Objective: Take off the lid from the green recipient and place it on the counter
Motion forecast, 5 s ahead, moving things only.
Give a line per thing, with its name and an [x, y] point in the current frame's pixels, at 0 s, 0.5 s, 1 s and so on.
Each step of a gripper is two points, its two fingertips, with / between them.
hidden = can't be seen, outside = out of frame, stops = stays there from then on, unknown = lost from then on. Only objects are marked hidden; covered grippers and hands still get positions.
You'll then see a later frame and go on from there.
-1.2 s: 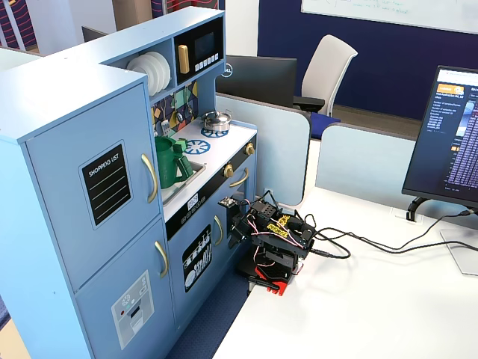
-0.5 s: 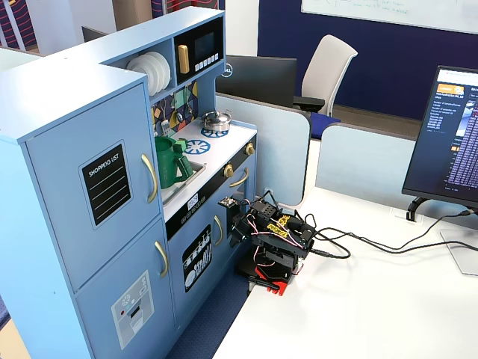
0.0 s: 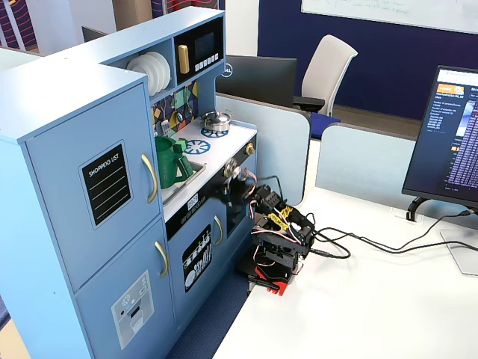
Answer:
green lid: [161, 144] [161, 144] [161, 144] [161, 144] [161, 144] [161, 143] [169, 131] [191, 126] [203, 141] [205, 150] [206, 150]
black robot gripper: [207, 195]/[209, 194] [193, 174]/[195, 173] [180, 157]/[185, 153] [171, 154]/[185, 142] [170, 151]/[183, 139] [172, 147]/[180, 139] [179, 135]/[188, 129] [200, 131]/[209, 127] [211, 145]/[221, 142] [216, 158]/[225, 155] [222, 165]/[230, 162]

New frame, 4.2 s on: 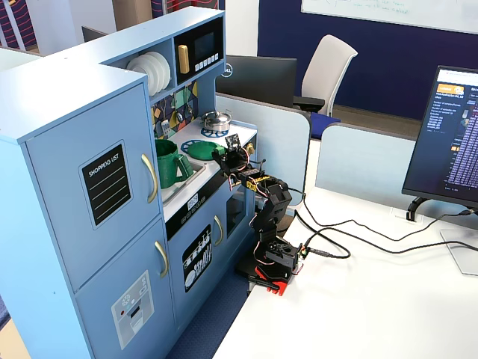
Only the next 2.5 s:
black robot gripper: [212, 153]/[223, 150] [218, 161]/[227, 158] [224, 168]/[231, 165] [226, 187]/[232, 184] [227, 214]/[231, 211] [227, 240]/[230, 237]

